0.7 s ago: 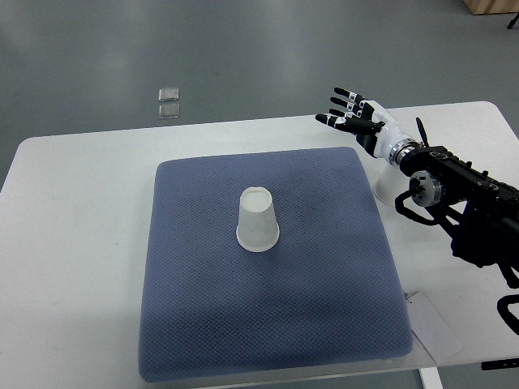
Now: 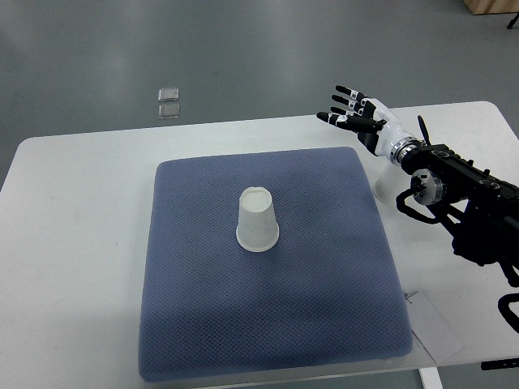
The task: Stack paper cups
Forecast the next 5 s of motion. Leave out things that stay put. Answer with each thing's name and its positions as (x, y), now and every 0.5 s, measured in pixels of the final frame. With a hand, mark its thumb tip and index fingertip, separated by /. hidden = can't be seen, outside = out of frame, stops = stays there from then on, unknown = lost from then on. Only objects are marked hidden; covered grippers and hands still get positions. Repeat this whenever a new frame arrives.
white paper cup: (397, 178) (397, 178) (397, 178) (397, 178) (397, 178) (397, 178) (397, 178) (394, 178) (358, 171) (309, 163) (259, 155)
five-fingered robot hand: (318, 116)/(337, 88) (318, 116)/(337, 88) (317, 117)/(334, 89) (329, 138)/(331, 97) (365, 166)/(346, 118) (407, 184)/(373, 142) (408, 184)/(378, 149) (402, 182)/(380, 157) (365, 174)/(342, 155) (319, 164)/(289, 148) (272, 155)/(236, 141)

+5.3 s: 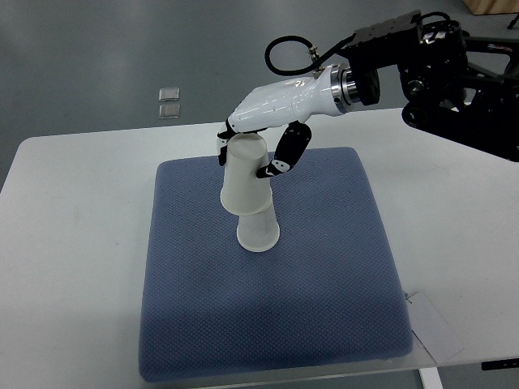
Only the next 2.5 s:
white paper cup: (247, 175) (250, 175) (253, 178) (254, 193) (255, 207) (256, 216)
five-fingered robot hand: (258, 173)/(221, 163) (261, 174)/(226, 162) (272, 168)/(241, 153) (307, 140)/(292, 113) (342, 112)/(342, 73) (362, 96)/(371, 51)

